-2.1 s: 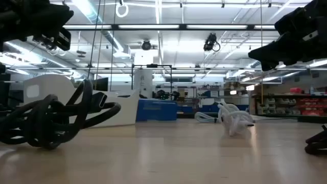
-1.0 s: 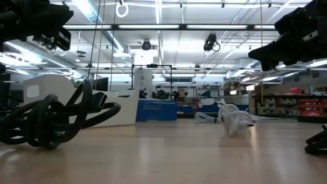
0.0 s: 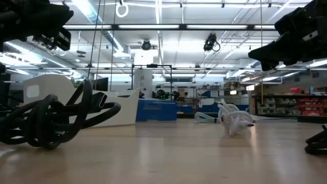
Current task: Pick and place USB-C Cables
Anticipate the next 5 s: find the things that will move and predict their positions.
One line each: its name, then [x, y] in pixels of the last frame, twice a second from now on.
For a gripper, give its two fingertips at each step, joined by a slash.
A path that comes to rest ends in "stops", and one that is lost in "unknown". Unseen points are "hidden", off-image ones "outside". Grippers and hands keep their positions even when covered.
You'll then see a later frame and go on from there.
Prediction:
small white cable bundle: [211, 117] [211, 117] [211, 117] [211, 117] [211, 117] [212, 117] [213, 117] [201, 101] [179, 74] [162, 53] hidden
robot's right gripper: [249, 54]/[247, 56] [245, 38]/[243, 39] [232, 37]/[231, 39] [219, 48]/[218, 50] [221, 85]/[220, 86] [213, 103]/[212, 103] [210, 119]/[210, 117] [209, 120]/[209, 120] [185, 98]/[185, 98] [148, 40]/[148, 40] outside

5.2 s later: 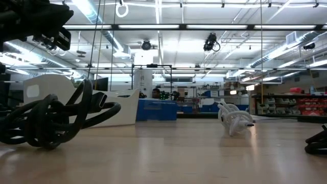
small white cable bundle: hidden [104, 9] [101, 42] [98, 84] hidden hidden hidden hidden hidden hidden hidden
large white cable bundle: [236, 119] [236, 119] [236, 119] [236, 119] [236, 119] [236, 119] [236, 119] [198, 100] [160, 81] [114, 56] [89, 34]
robot's right gripper: outside outside [76, 55]/[77, 54] [90, 87]/[89, 84] [101, 84]/[97, 77] [197, 81]/[180, 83] [246, 111]/[220, 112] [241, 124]/[232, 124] [210, 107]/[207, 107] [121, 66]/[120, 66] [89, 38]/[89, 39]

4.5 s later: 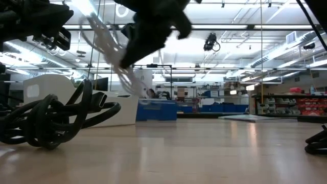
large white cable bundle: [114, 56] [89, 34] [75, 69] [89, 85] hidden hidden hidden hidden hidden hidden hidden
robot's right gripper: [121, 66]/[120, 66] [89, 38]/[89, 39] [81, 78]/[81, 78] [101, 91]/[101, 89] [100, 85]/[100, 82] [125, 64]/[122, 67] [184, 59]/[176, 66] [241, 46]/[225, 56] outside/[240, 1] outside outside

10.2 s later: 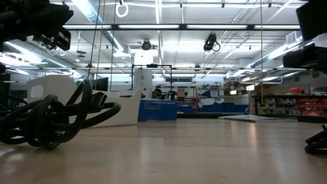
black cable bundle with red strap: [323, 142] [325, 146] [323, 138] [303, 98] [256, 66] [208, 43] [172, 24] [136, 6] [116, 21] [99, 45] [83, 68]
robot's right gripper: outside outside outside outside [276, 78]/[270, 80] [210, 47]/[208, 49] [161, 23]/[162, 26] outside outside [101, 23]/[103, 24] [79, 65]/[81, 64]

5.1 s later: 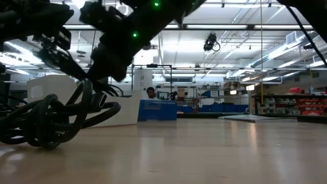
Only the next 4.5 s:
black cable bundle with red strap: [79, 73] [84, 79] [89, 85] [94, 90] [95, 95] stops
robot's right gripper: [83, 77]/[84, 76] [88, 74]/[88, 71] [98, 91]/[97, 87] [103, 102]/[101, 98] [95, 75]/[97, 69] [51, 32]/[70, 44] outside [13, 10]/[50, 35] outside outside/[204, 3]

